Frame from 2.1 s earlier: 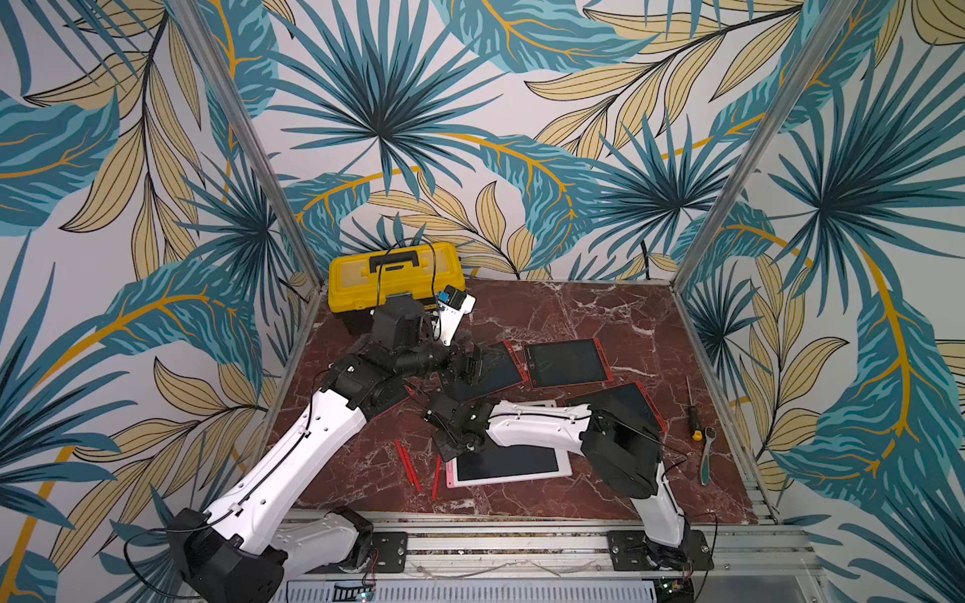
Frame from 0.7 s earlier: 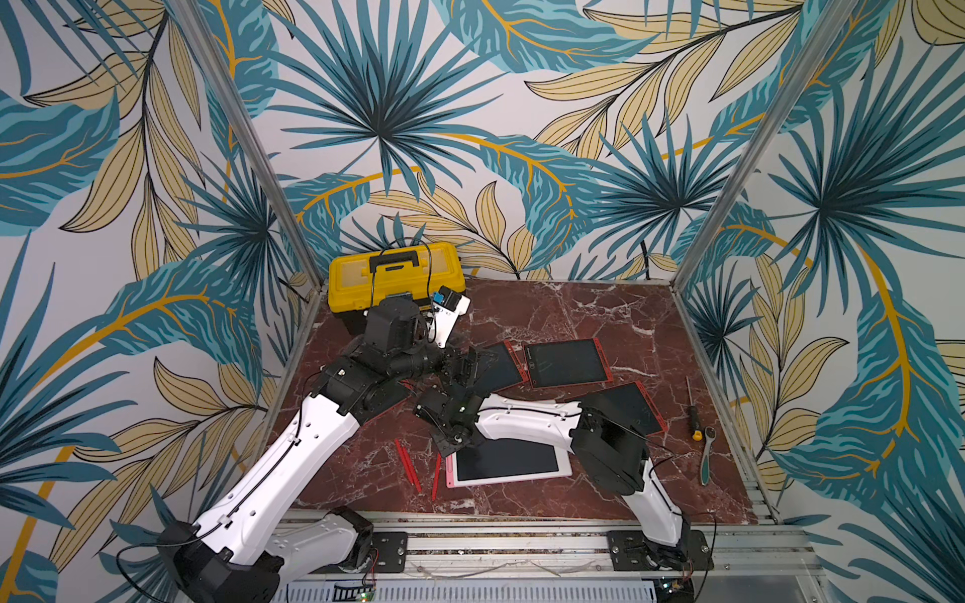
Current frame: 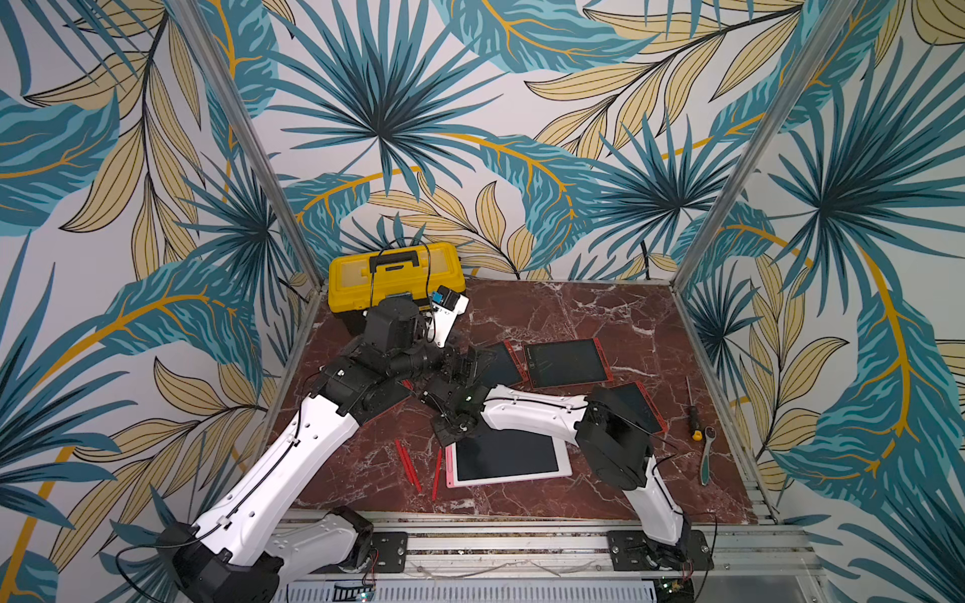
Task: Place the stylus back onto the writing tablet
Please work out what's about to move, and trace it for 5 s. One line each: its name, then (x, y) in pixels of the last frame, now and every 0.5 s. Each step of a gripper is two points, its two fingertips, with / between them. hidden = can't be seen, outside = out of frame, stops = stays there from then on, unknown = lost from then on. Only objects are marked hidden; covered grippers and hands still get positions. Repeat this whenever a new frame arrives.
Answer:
left gripper: (490, 360)/(488, 380) (490, 360)/(488, 380) (490, 360)/(488, 380) (489, 360)/(488, 380) (482, 366)/(481, 386) (468, 391)/(463, 407) (452, 428)/(439, 438) (439, 460)/(418, 464) (443, 460)/(425, 464) (443, 460)/(430, 463) (442, 460)/(433, 462)
right gripper: (440, 445)/(448, 442) (441, 447)/(449, 444) (442, 448)/(449, 445) (444, 453)/(452, 450) (463, 457)/(465, 448) (482, 451)/(479, 439) (490, 441)/(487, 432) (496, 433)/(494, 425) (492, 435)/(491, 429) stops

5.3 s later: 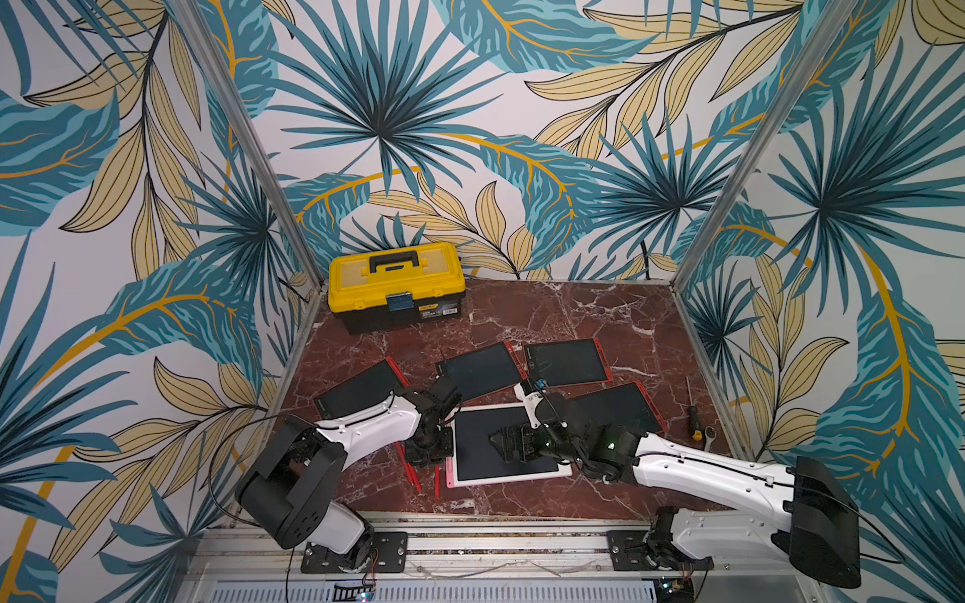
red stylus: (439, 479) (441, 472) (443, 464) (436, 459) (424, 457) (413, 460) stops
left gripper: (442, 460)/(434, 461) (442, 453)/(435, 455) (443, 446)/(437, 449) (437, 445)/(431, 448) (427, 448)/(421, 449) (417, 449)/(409, 450) stops
right gripper: (488, 440)/(487, 434) (473, 446)/(471, 440) (457, 453)/(456, 447) (449, 455)/(447, 449) (448, 454)/(446, 448) (456, 454)/(454, 448) (463, 455)/(461, 449) stops

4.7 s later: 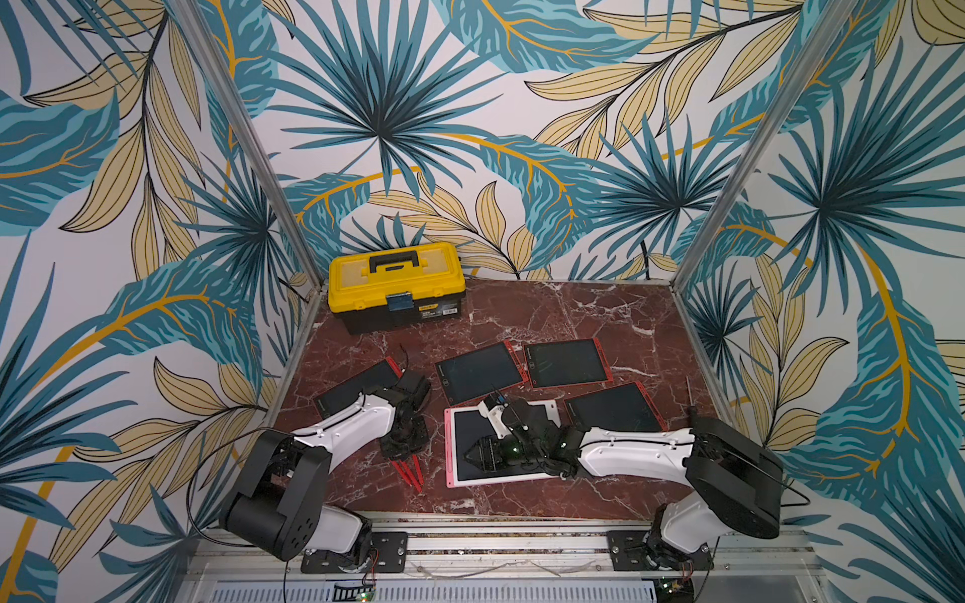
red stylus: (416, 463) (416, 462) (426, 454) (429, 451) (430, 451) (430, 451) (430, 451) (430, 451) (431, 449) (436, 430) (455, 389)
left gripper: (416, 454)/(409, 455) (416, 453)/(409, 454) (426, 444)/(419, 447) (432, 442)/(425, 445) (433, 442)/(425, 445) (433, 442)/(425, 445) (433, 442)/(425, 445) (433, 440)/(425, 443) (434, 439)/(427, 442) (439, 419)/(431, 422) (455, 377)/(454, 383)
right gripper: (466, 457)/(464, 451) (466, 457)/(464, 451) (456, 453)/(455, 447) (445, 446)/(444, 439) (446, 447)/(444, 440) (451, 447)/(450, 439) (455, 446)/(454, 439) (459, 445)/(457, 437) (461, 445)/(460, 437) (475, 424)/(473, 413) (495, 392)/(493, 380)

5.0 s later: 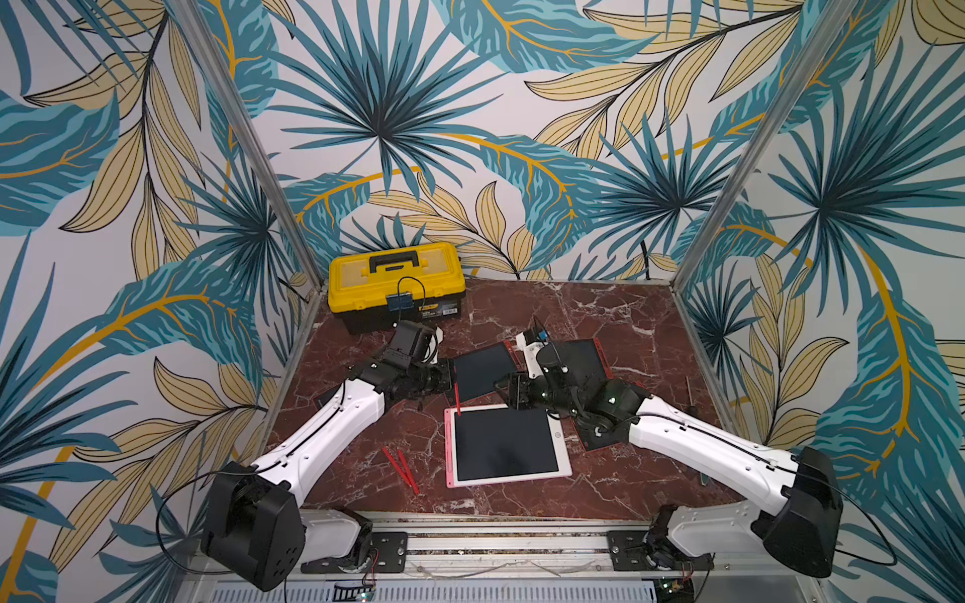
red stylus: (455, 389) (467, 375) (476, 366) (480, 361) (484, 364) stops
left gripper: (455, 377)/(454, 383) (466, 364)/(466, 370) (474, 356)/(474, 362) (479, 353)/(479, 359) (481, 357)/(482, 363) stops
right gripper: (495, 392)/(493, 380) (496, 392)/(494, 379) (495, 387)/(494, 373) (491, 381)/(490, 367) (490, 376)/(488, 362) (489, 371)/(487, 358) stops

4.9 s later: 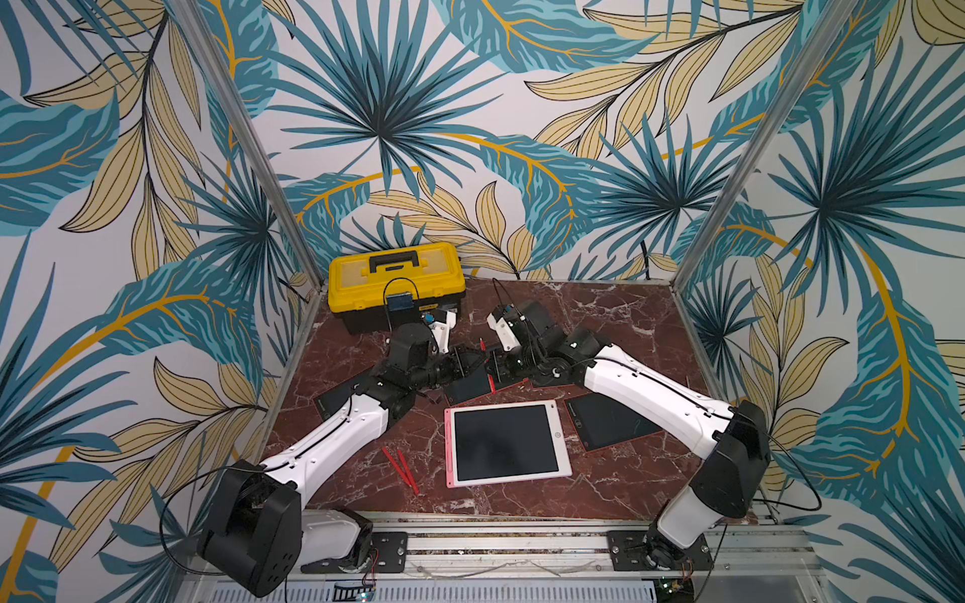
red stylus: (487, 365) (504, 363) (522, 362) stops
left gripper: (484, 354)/(485, 368) (480, 360)/(481, 375) (477, 365)/(477, 381) (474, 372)/(472, 389) (471, 378)/(468, 395) stops
right gripper: (488, 366)/(487, 360) (505, 365)/(503, 359) (522, 363)/(519, 357) stops

